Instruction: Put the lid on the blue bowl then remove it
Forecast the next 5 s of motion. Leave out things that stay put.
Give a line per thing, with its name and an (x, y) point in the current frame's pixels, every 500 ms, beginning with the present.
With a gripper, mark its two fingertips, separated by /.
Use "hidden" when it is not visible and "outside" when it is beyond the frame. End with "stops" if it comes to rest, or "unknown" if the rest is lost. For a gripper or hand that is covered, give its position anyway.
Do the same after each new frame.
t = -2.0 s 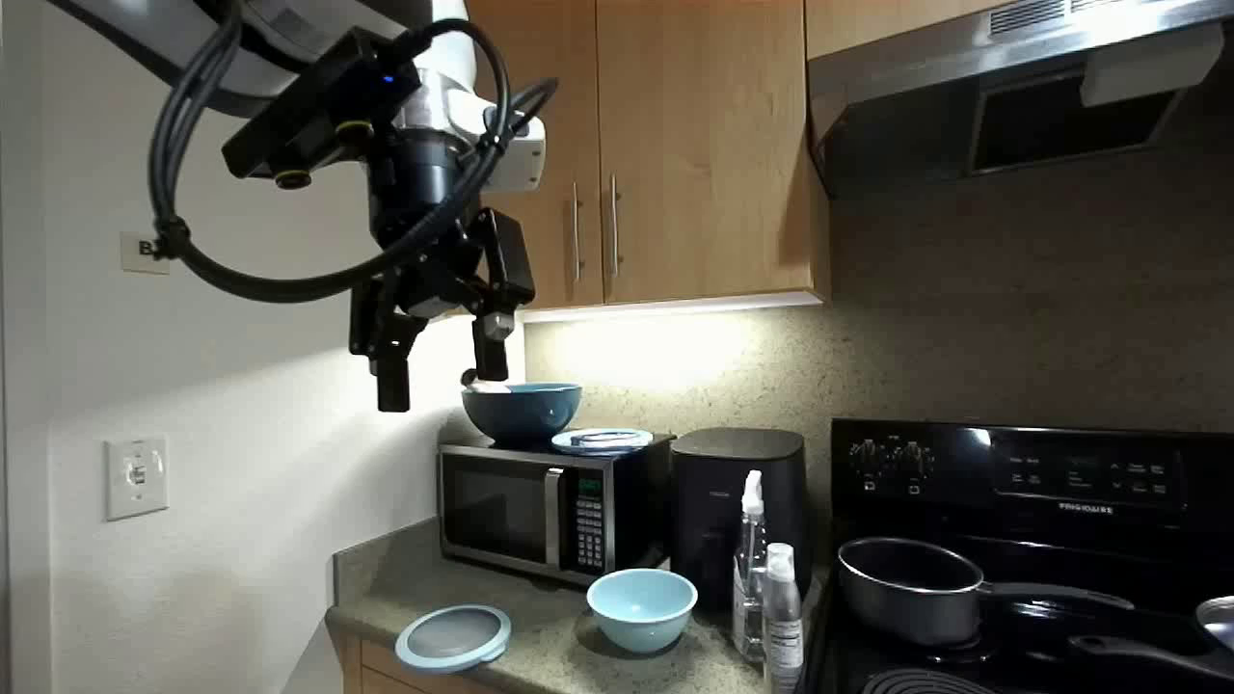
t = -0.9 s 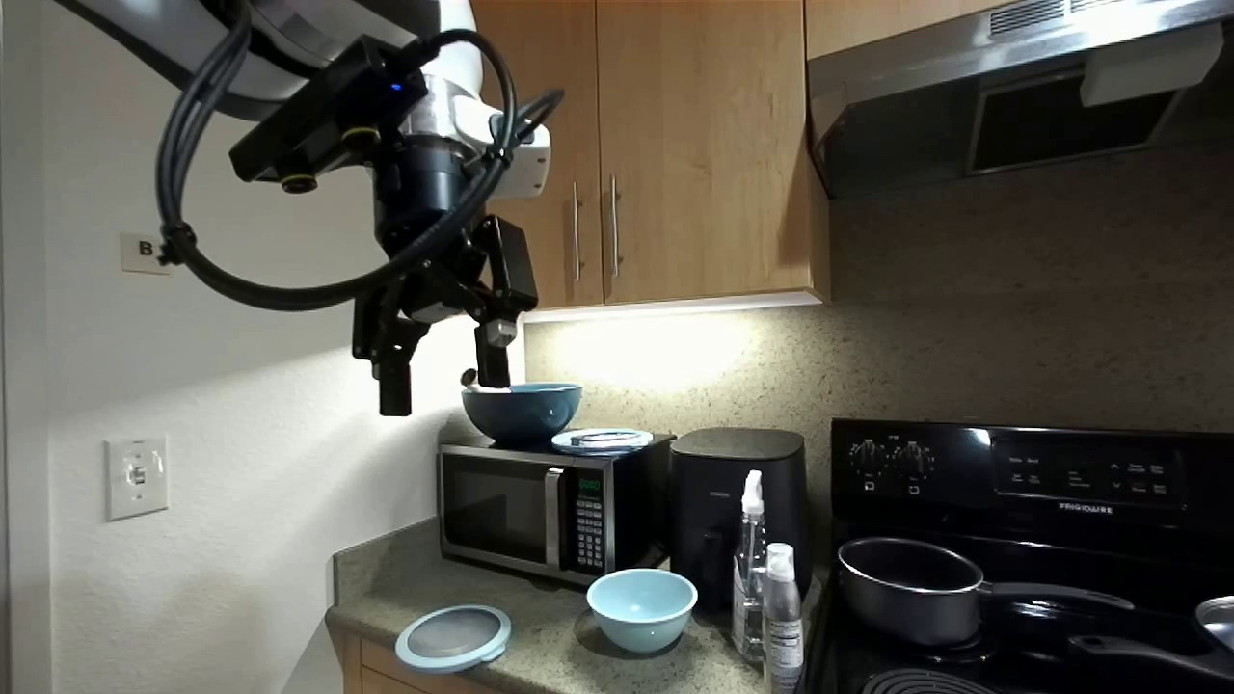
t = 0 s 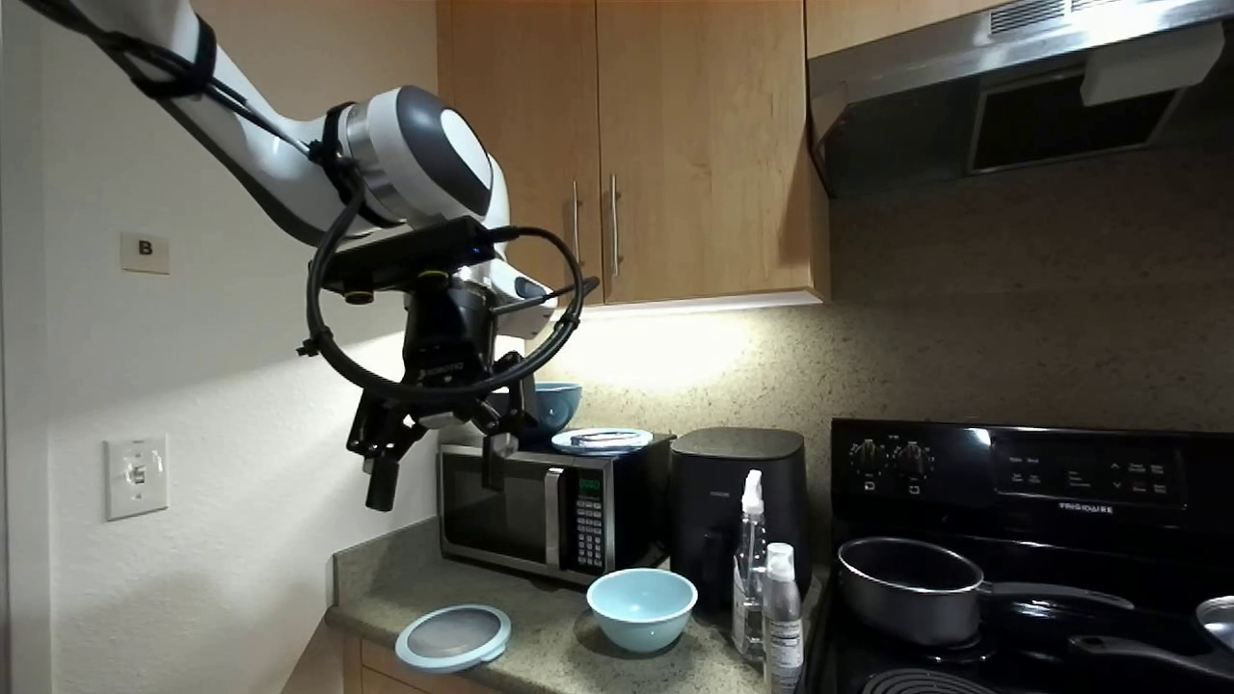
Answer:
gripper: (490, 489)/(387, 509) (498, 487)/(397, 506) (523, 560)/(435, 558) (512, 576)/(437, 569) (497, 580)/(427, 566) (441, 617)/(400, 579) (443, 616)/(406, 577) (424, 641)/(399, 588) outside/(417, 645) outside/(399, 644) outside/(385, 634)

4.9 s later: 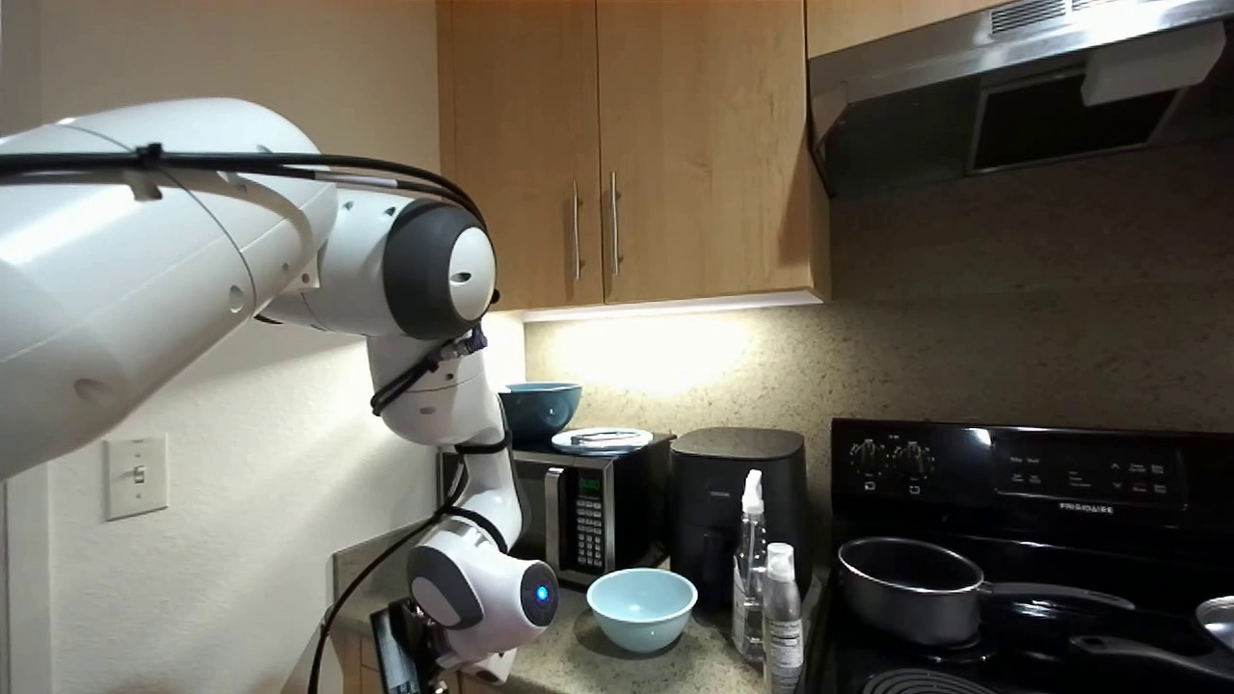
round lid with light blue rim: hidden hidden (453, 636) (453, 636) (453, 636) (453, 636) (451, 632) (438, 623) (378, 598) (416, 577) (449, 562)
gripper: outside/(384, 633) outside/(395, 637) (420, 680)/(407, 621) (418, 673)/(413, 620) (427, 678)/(421, 617) (444, 673)/(439, 617) (438, 659)/(435, 631) (423, 632)/(422, 627) (350, 593)/(348, 591) (370, 591)/(367, 589) (448, 584)/(446, 582)

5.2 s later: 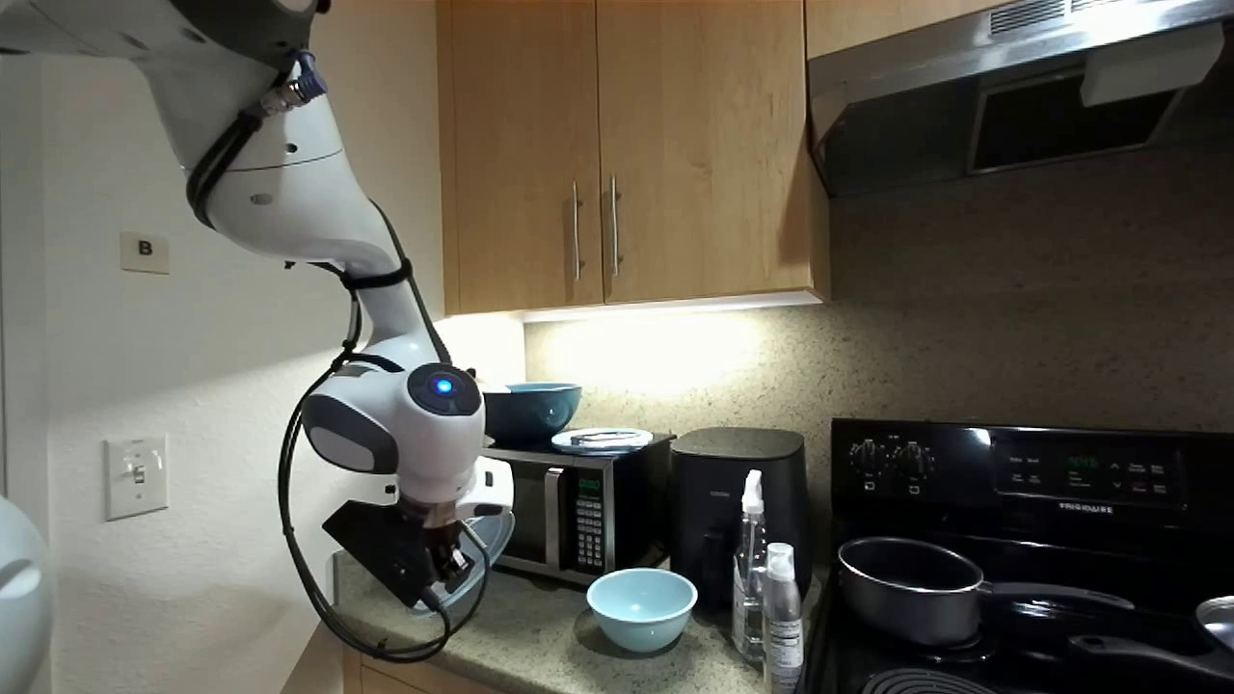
round lid with light blue rim: (461, 557) (498, 524) (524, 518) (532, 522) hidden hidden hidden hidden (646, 565) (642, 577) (640, 583)
gripper: (428, 577)/(426, 575) (451, 537)/(448, 535) (489, 534)/(487, 532) (565, 555)/(563, 553) (579, 551)/(577, 549) (580, 546)/(578, 543) (570, 562)/(569, 558) (593, 554)/(592, 551) (615, 552)/(614, 549) (608, 583)/(607, 579) (604, 594)/(604, 578)

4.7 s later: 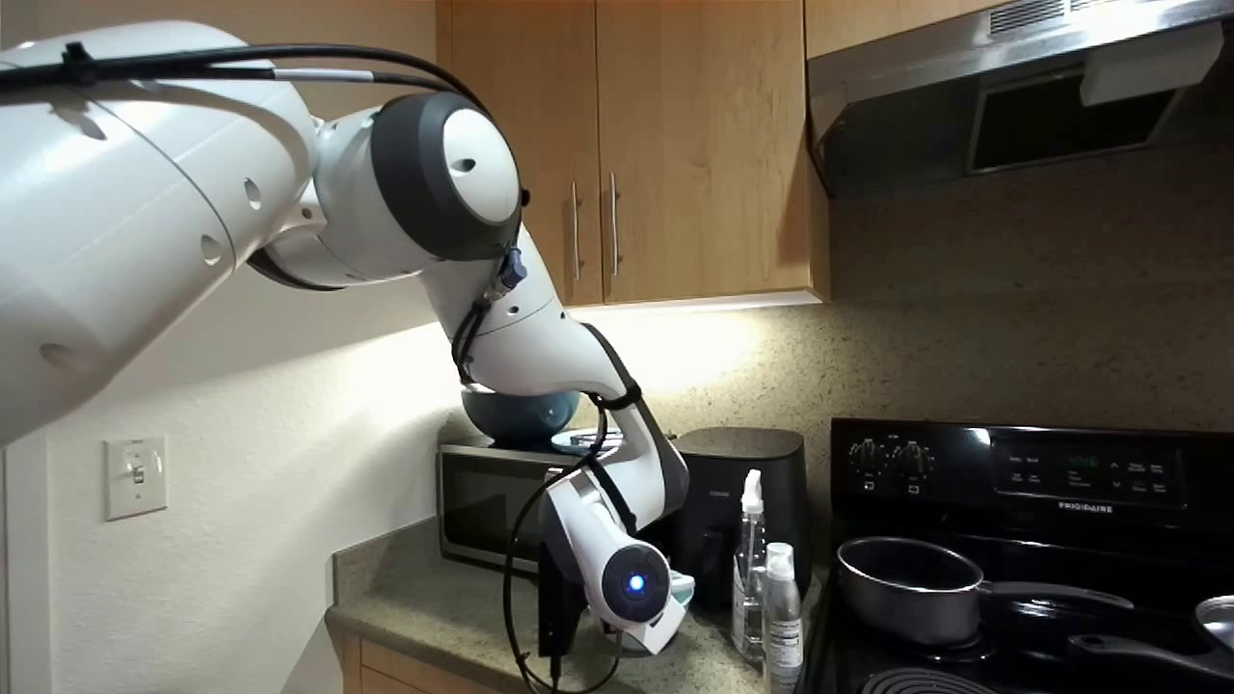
gripper: (604, 587)/(604, 583) (604, 597)/(603, 577) (604, 597)/(603, 577) (604, 597)/(603, 577) (604, 597)/(603, 577) (606, 612)/(608, 578) (613, 627)/(623, 574) (608, 623)/(618, 564) (598, 587)/(603, 530) (597, 582)/(601, 526) (608, 630)/(613, 569)

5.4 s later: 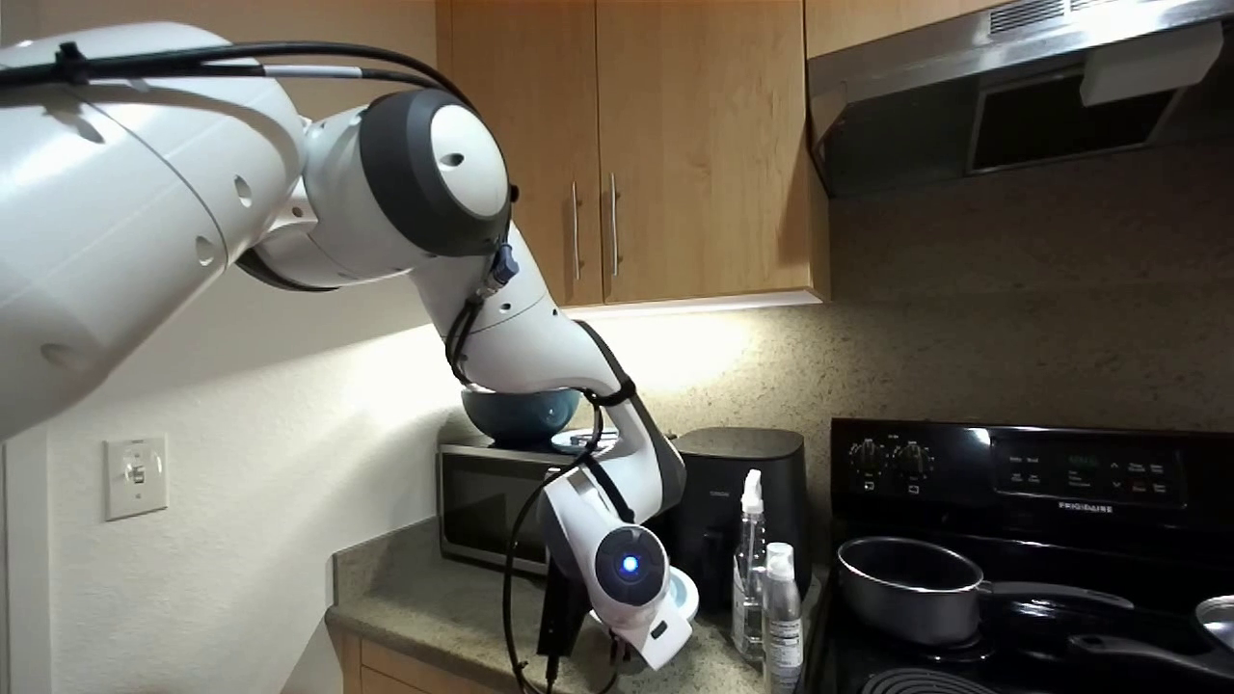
gripper: (619, 642)/(623, 580) (619, 644)/(623, 582) (654, 683)/(660, 616) stops

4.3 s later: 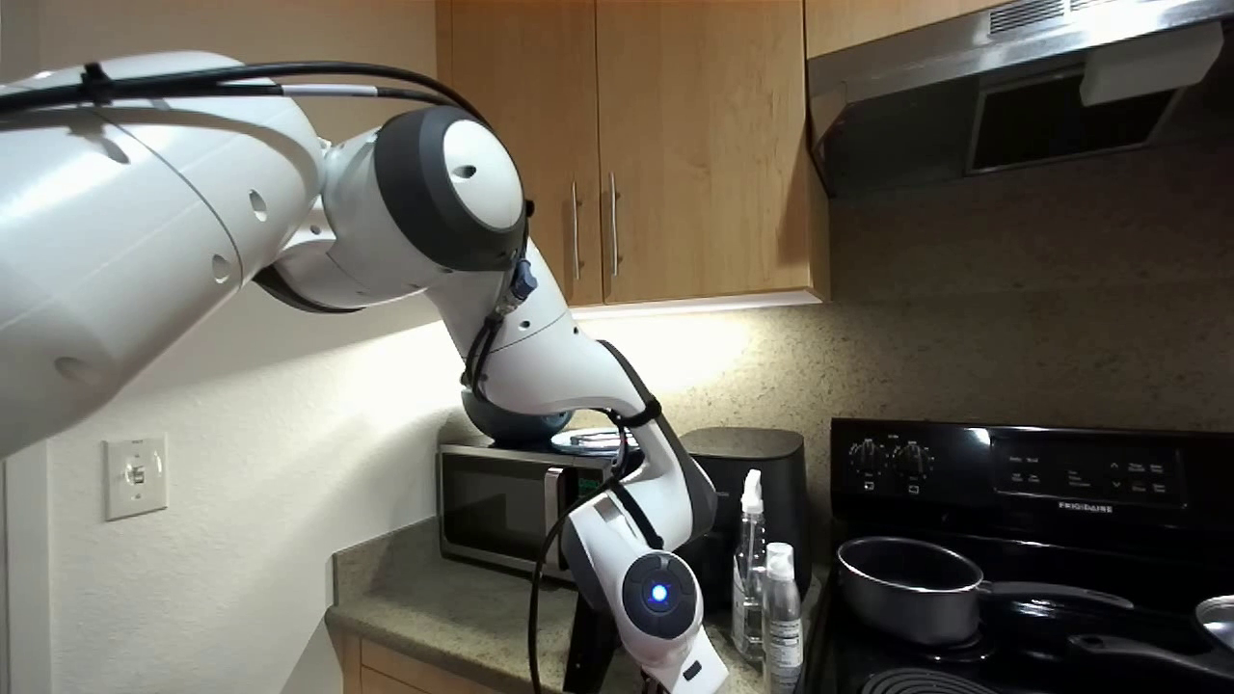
round lid with light blue rim: hidden hidden hidden hidden hidden hidden hidden (600, 563) (575, 553) (534, 553) (484, 586)
gripper: (652, 685)/(657, 617) (652, 685)/(657, 617) (652, 685)/(657, 617) (640, 656)/(646, 592) (629, 623)/(635, 577) (624, 604)/(626, 588) (622, 592)/(624, 583) (575, 561)/(574, 553) (551, 549)/(549, 542) (512, 552)/(510, 546) (453, 595)/(452, 588)

